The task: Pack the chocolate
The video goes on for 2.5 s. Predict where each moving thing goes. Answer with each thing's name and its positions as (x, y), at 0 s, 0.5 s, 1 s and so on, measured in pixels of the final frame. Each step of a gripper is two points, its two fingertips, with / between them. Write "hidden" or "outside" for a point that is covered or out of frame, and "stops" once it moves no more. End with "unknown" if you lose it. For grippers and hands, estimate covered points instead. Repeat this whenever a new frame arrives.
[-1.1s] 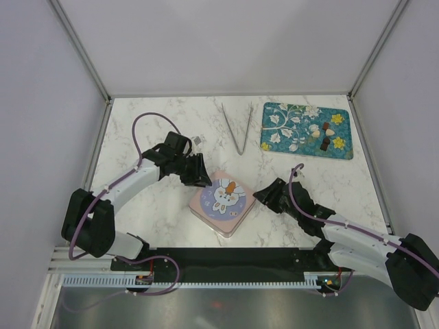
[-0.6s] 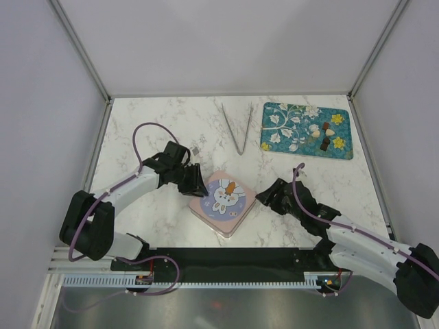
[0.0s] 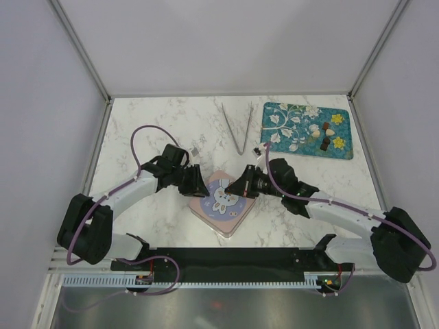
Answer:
robot's left gripper: (204, 195)/(208, 195) (206, 196)/(210, 195) (207, 195)/(211, 194) (204, 175)/(211, 173) (178, 144)/(198, 149) (176, 149)/(196, 156)
robot's right gripper: (226, 190)/(226, 190) (225, 204)/(225, 204) (227, 197)/(227, 197) (231, 167)/(240, 167) (266, 142)/(289, 144) (275, 146)/(299, 149)

